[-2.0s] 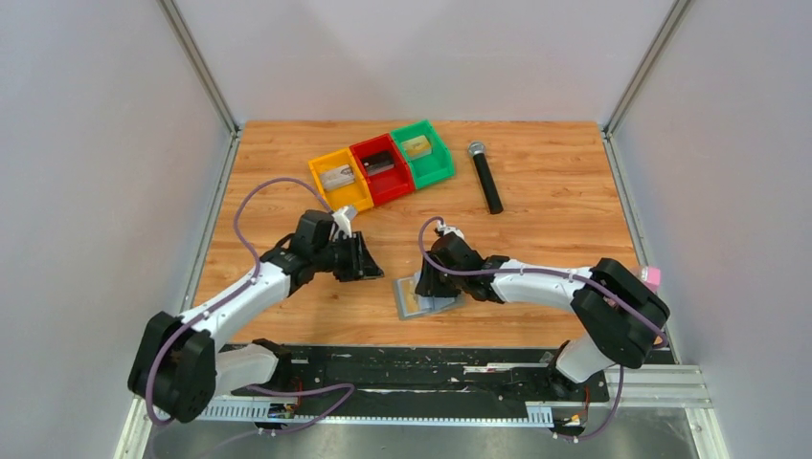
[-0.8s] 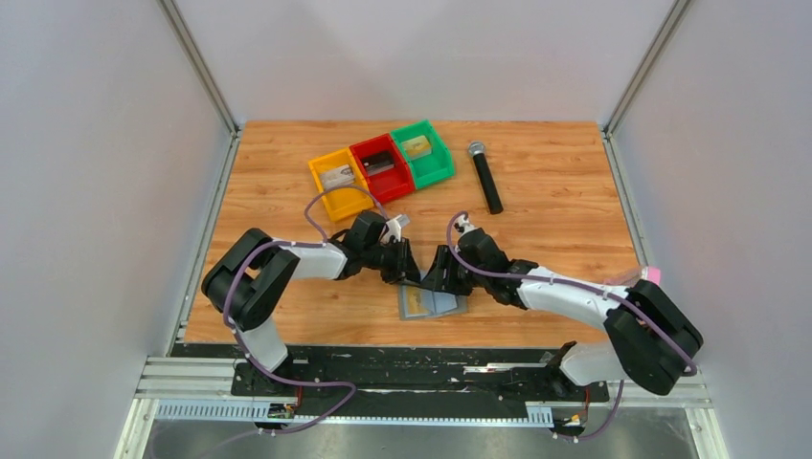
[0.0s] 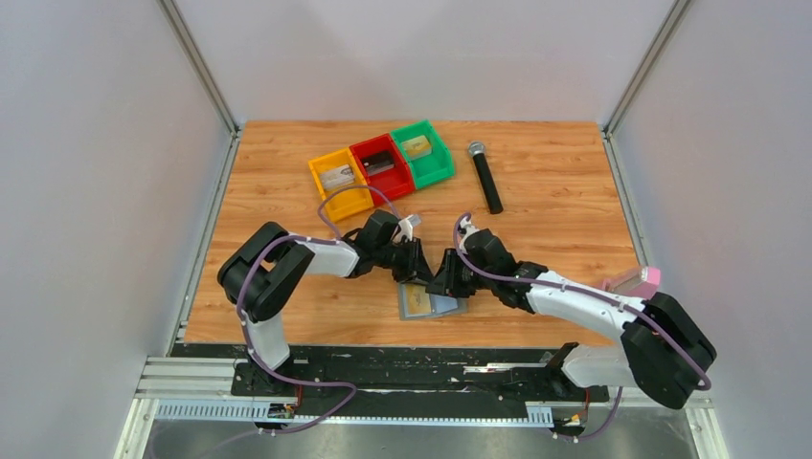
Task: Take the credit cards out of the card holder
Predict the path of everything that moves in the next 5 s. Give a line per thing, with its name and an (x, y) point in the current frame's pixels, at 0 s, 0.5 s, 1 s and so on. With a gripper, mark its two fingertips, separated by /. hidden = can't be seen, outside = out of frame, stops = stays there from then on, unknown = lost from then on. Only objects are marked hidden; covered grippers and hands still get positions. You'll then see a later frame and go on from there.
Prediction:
gold credit card: (417, 298) (419, 297) (419, 297) (417, 296) (414, 295) (419, 293) (426, 290) (437, 280) (433, 276) (424, 289) (421, 296)
robot's left gripper: (435, 284)/(438, 283) (416, 268)/(419, 267) (408, 283)/(410, 283) (406, 293)/(407, 293) (403, 297)/(404, 297) (403, 299)/(404, 299) (403, 299)/(403, 299) (401, 300)/(405, 300) (403, 259)/(417, 260) (404, 267)/(417, 271) (415, 275)/(415, 275)
robot's right gripper: (427, 289)/(432, 290) (427, 301)/(431, 302) (426, 297)/(431, 298) (424, 296)/(428, 297) (423, 296)/(427, 297) (423, 297)/(425, 297) (434, 291)/(435, 291) (446, 280)/(447, 280) (443, 269)/(444, 269) (436, 287)/(437, 287) (432, 289)/(432, 289)

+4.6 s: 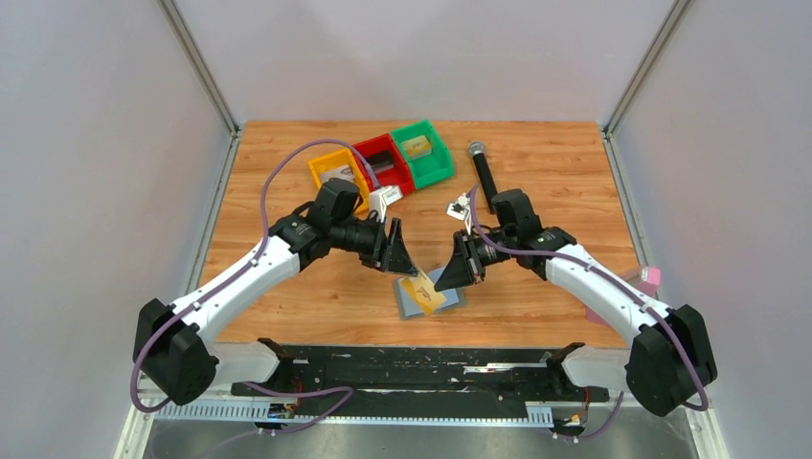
gold credit card: (422, 293) (421, 295) (424, 278) (424, 242) (424, 234) (429, 224) (442, 182) (439, 142) (430, 138) (421, 142) (417, 141)
robot's left gripper: (405, 268)/(417, 272) (416, 274)/(416, 274) (416, 258)/(416, 258) (405, 225)/(405, 225) (405, 219)/(405, 219) (405, 222)/(405, 222) (375, 231)/(396, 223) (334, 229)/(367, 231) (321, 232)/(355, 237) stops
robot's right gripper: (435, 287)/(435, 286) (432, 288)/(433, 287) (437, 269)/(448, 265) (442, 252)/(448, 254) (441, 244)/(443, 246) (443, 241)/(443, 242) (462, 185)/(462, 186) (454, 145)/(455, 145) (447, 137)/(448, 138) (434, 144)/(434, 144) (430, 142)/(431, 142)

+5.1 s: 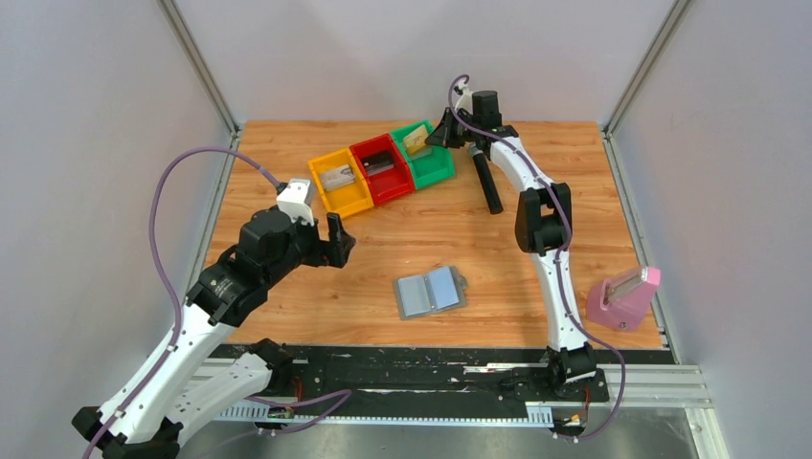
robot's left gripper: (318, 232)/(353, 238) (316, 232)/(352, 237) (316, 232)/(352, 237) (316, 232)/(351, 237) (316, 233)/(352, 239) (312, 235)/(348, 239) (311, 240)/(346, 243) (310, 245)/(345, 247) (306, 244)/(341, 245) (305, 245)/(340, 245) (322, 258)/(353, 256)
robot's right gripper: (430, 141)/(431, 141) (429, 140)/(430, 141) (428, 138)/(430, 139) (427, 135)/(432, 135) (430, 134)/(435, 134) (419, 157)/(433, 157) (405, 252)/(426, 251) (401, 284)/(425, 281) (403, 290)/(428, 286) (405, 295)/(426, 291) (405, 295)/(422, 293)

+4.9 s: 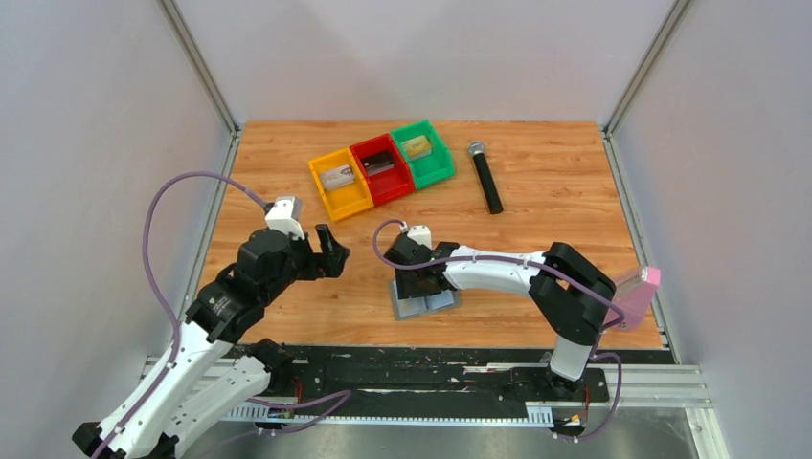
robot's left gripper: (314, 250)/(348, 249) (350, 278)/(367, 275) (380, 285)/(385, 284) (366, 279)/(375, 278) (355, 277)/(367, 275) (357, 278)/(369, 276) (379, 291)/(387, 290) (396, 288)/(401, 287) (407, 288)/(411, 287) (424, 282)/(429, 280) (427, 277)/(432, 275)
robot's right gripper: (405, 293)/(423, 291) (407, 296)/(420, 296) (412, 297)/(419, 298) (401, 279)/(422, 281) (399, 300)/(426, 296) (403, 297)/(423, 294) (409, 296)/(421, 295) (411, 295)/(420, 296) (407, 294)/(420, 296) (418, 286)/(440, 289) (426, 283)/(441, 284)

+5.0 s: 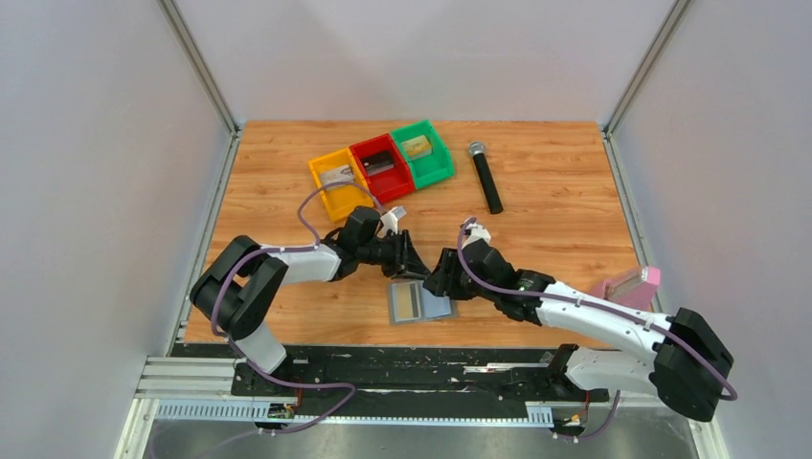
robot's left gripper: (425, 275)/(430, 273) (397, 266)/(404, 263) (373, 274)/(381, 270) (370, 277)/(378, 274) (373, 280)/(381, 277) (376, 282)/(382, 280) (370, 281)/(377, 279) (369, 281)/(377, 278) (370, 283)/(377, 281) (375, 285)/(380, 284) (381, 285)/(385, 284)
robot's right gripper: (425, 285)/(439, 286) (400, 292)/(422, 292) (396, 298)/(422, 296) (396, 297)/(419, 295) stops

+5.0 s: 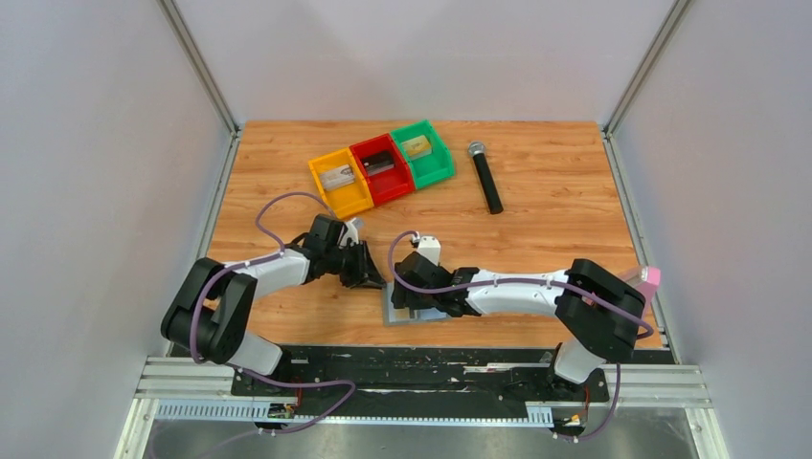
gold credit card with dark stripe: (403, 302) (404, 301) (406, 300) (407, 299) (417, 300) (424, 302) (424, 302) (422, 301) (421, 301) (414, 299) (406, 297)
robot's left gripper: (382, 285)/(385, 284) (386, 283)/(388, 282) (390, 283)/(392, 282) (403, 286)/(404, 285) (413, 295)/(415, 294) (409, 290)/(412, 288) (406, 293)/(410, 291) (407, 293)/(412, 291) (411, 291)/(414, 290) (412, 292)/(412, 292) (402, 288)/(402, 288)
robot's right gripper: (395, 298)/(415, 297) (393, 298)/(413, 297) (393, 298)/(413, 298) (392, 293)/(418, 292) (407, 284)/(429, 284) (415, 289)/(425, 288) (423, 294)/(432, 294) stops

